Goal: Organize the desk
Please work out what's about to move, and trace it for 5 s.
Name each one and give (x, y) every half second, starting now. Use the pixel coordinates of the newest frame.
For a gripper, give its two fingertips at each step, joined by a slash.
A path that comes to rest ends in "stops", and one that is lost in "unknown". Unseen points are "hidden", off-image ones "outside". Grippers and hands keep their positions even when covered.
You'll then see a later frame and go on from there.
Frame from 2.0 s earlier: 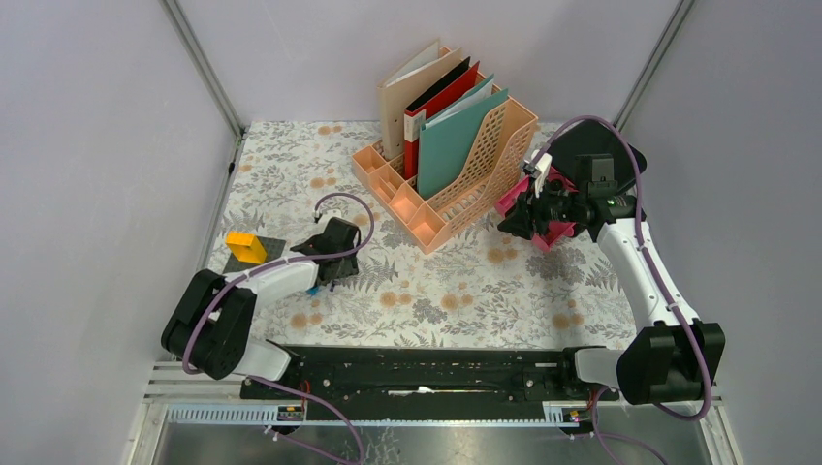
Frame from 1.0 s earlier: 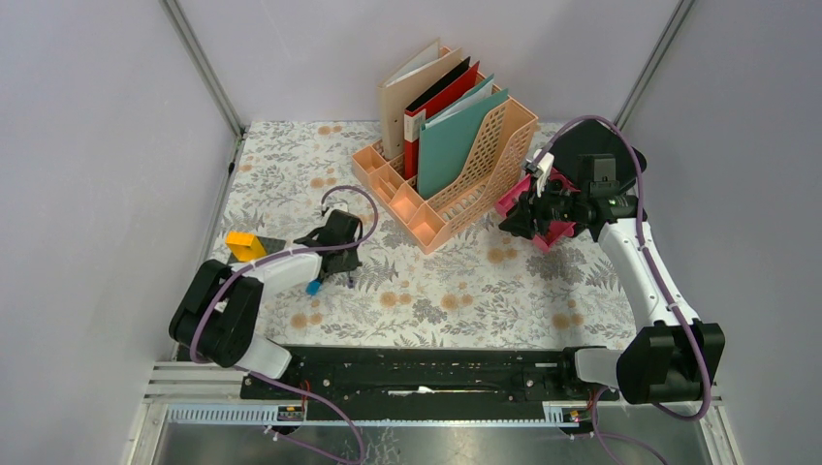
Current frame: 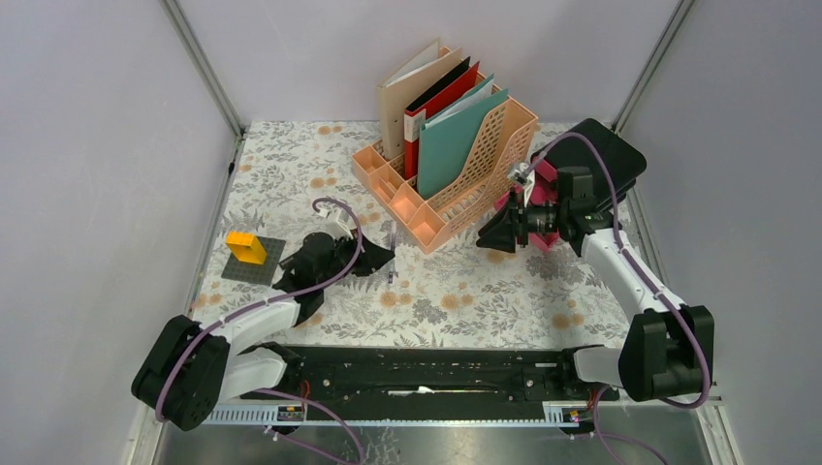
thin purple pen: (392, 252) (422, 243) (437, 234) (445, 229) (446, 228) (461, 223) (513, 209) (525, 213) stops
robot's left gripper: (393, 252)/(393, 252) (423, 244)/(423, 244) (441, 231)/(441, 231) (446, 230)/(446, 230) (436, 224)/(447, 227) (392, 227)/(419, 231) (364, 240)/(396, 241) (360, 243)/(393, 244) (358, 242)/(391, 243) (352, 245)/(386, 245) (345, 249)/(380, 249)
robot's right gripper: (476, 243)/(477, 233) (455, 252)/(455, 242) (443, 256)/(444, 247) (438, 253)/(439, 251) (439, 253)/(439, 253) (457, 246)/(458, 245) (517, 219)/(519, 217) (544, 212)/(546, 210) (548, 219)/(556, 214) (537, 221)/(551, 213) (514, 226)/(525, 215)

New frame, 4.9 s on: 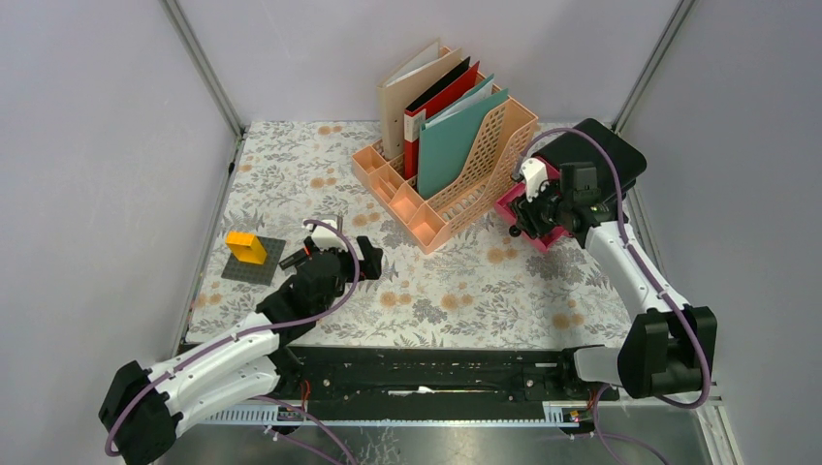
pink drawer with black knob: (538, 212) (538, 212) (540, 210) (543, 207) (546, 205) (559, 196) (570, 189) stops
robot's right gripper: (516, 225)/(528, 214) (506, 230)/(515, 219) (504, 231)/(508, 225) (492, 254)/(492, 253) (519, 245)/(521, 239) (541, 226)/(548, 213) (550, 216)/(561, 199) (544, 217)/(557, 200) (551, 218)/(552, 215) (554, 218)/(564, 204) (543, 230)/(546, 211)

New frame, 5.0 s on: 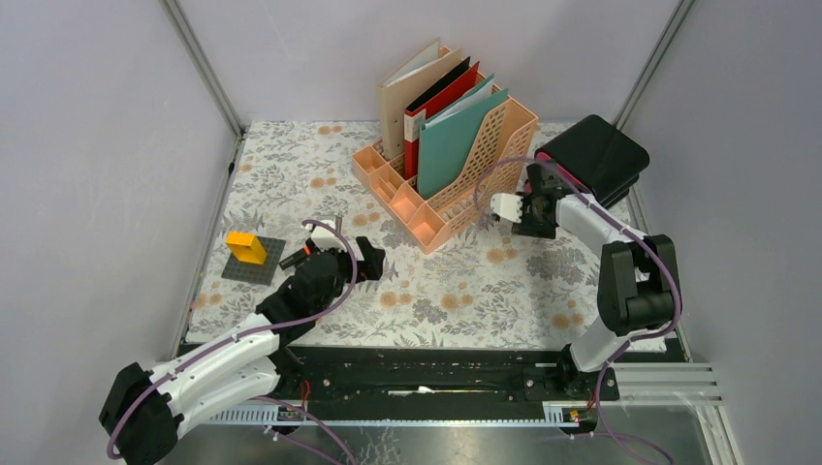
pink drawer with black knob: (565, 203) (565, 203) (565, 203) (562, 206) (550, 214) (536, 222) stops
robot's left gripper: (349, 250)/(382, 250) (349, 251)/(383, 250) (349, 251)/(383, 250) (349, 251)/(383, 250) (349, 251)/(383, 250) (348, 251)/(382, 251) (344, 252)/(378, 252) (327, 254)/(362, 249) (309, 268)/(341, 257) (305, 270)/(330, 259) (320, 264)/(336, 256)
robot's right gripper: (544, 232)/(545, 212) (545, 225)/(534, 207) (548, 222)/(537, 208) (549, 217)/(542, 208) (527, 232)/(520, 223) (511, 252)/(498, 228) (481, 255)/(478, 223) (482, 271)/(484, 240) stops

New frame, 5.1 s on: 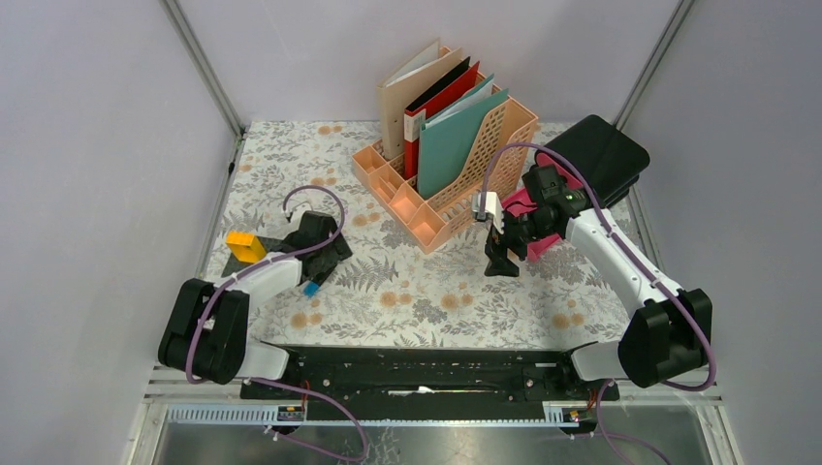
black highlighter with blue cap: (320, 280) (321, 283) (326, 291) (327, 294) (327, 294) (327, 294) (327, 294) (327, 294) (329, 294) (340, 291) (358, 289)
robot's left gripper: (318, 266)/(345, 252) (318, 272)/(349, 258) (324, 280)/(354, 271) (326, 280)/(356, 278) (324, 281)/(352, 279) (322, 284)/(347, 280) (322, 280)/(343, 263) (321, 311)/(336, 287) (309, 299)/(327, 273) (332, 282)/(344, 272) (355, 281)/(366, 277)

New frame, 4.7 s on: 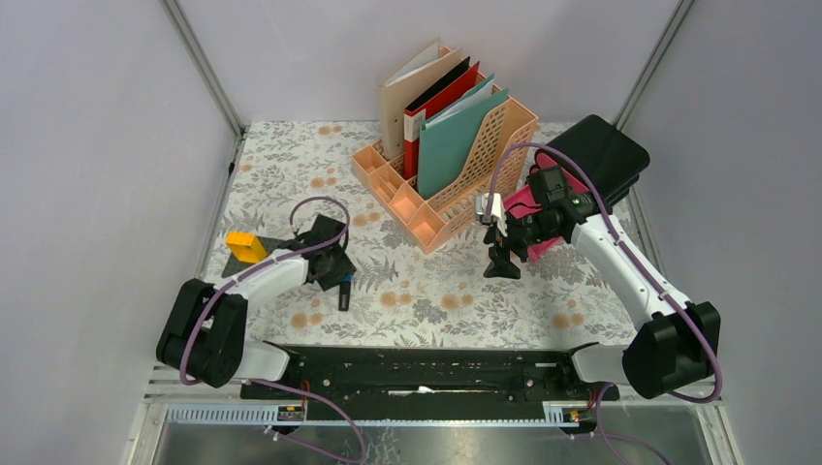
black highlighter with blue cap: (344, 290) (365, 289) (374, 295) (403, 284) (424, 265) (440, 266) (447, 261) (454, 250) hidden hidden hidden
robot's left gripper: (338, 283)/(351, 274) (359, 281)/(369, 278) (369, 284)/(378, 283) (400, 271)/(407, 269) (421, 253)/(427, 250) (437, 252)/(443, 249) (436, 250)/(444, 245) (402, 242)/(426, 236) (362, 253)/(395, 249) (358, 254)/(391, 251) (354, 256)/(388, 253)
robot's right gripper: (484, 275)/(484, 243) (484, 275)/(484, 243) (482, 275)/(481, 244) (465, 281)/(463, 256) (442, 273)/(447, 259) (435, 268)/(442, 259) (437, 264)/(439, 262) (446, 253)/(448, 250) (506, 227)/(510, 223) (529, 220)/(533, 217) (522, 229)/(543, 216)

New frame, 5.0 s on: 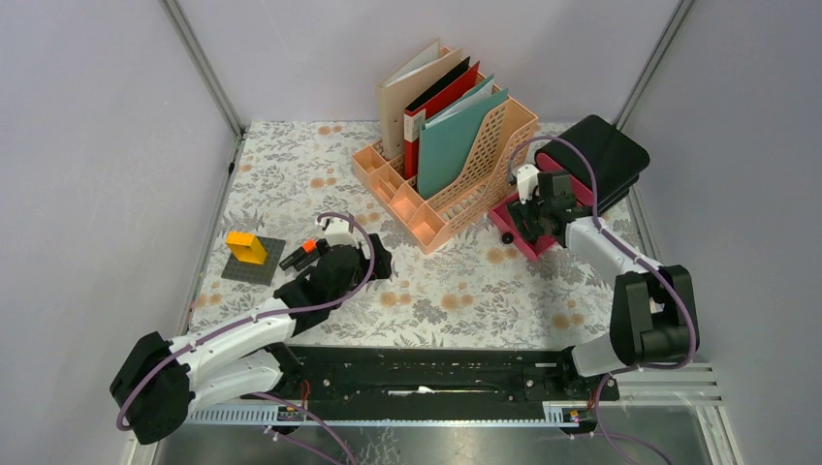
black highlighter with green cap: (312, 257) hidden hidden hidden hidden hidden hidden hidden hidden hidden (337, 246)
robot's left gripper: (355, 256)/(389, 253) (345, 255)/(379, 250) (332, 253)/(364, 242) (320, 264)/(351, 249) (308, 256)/(339, 240) (306, 256)/(338, 246) (298, 258)/(325, 247) (300, 256)/(324, 246) (321, 255)/(339, 248) (319, 253)/(336, 248) (328, 249)/(336, 247)
robot's right gripper: (522, 229)/(543, 216) (501, 240)/(515, 220) (498, 246)/(509, 225) stops

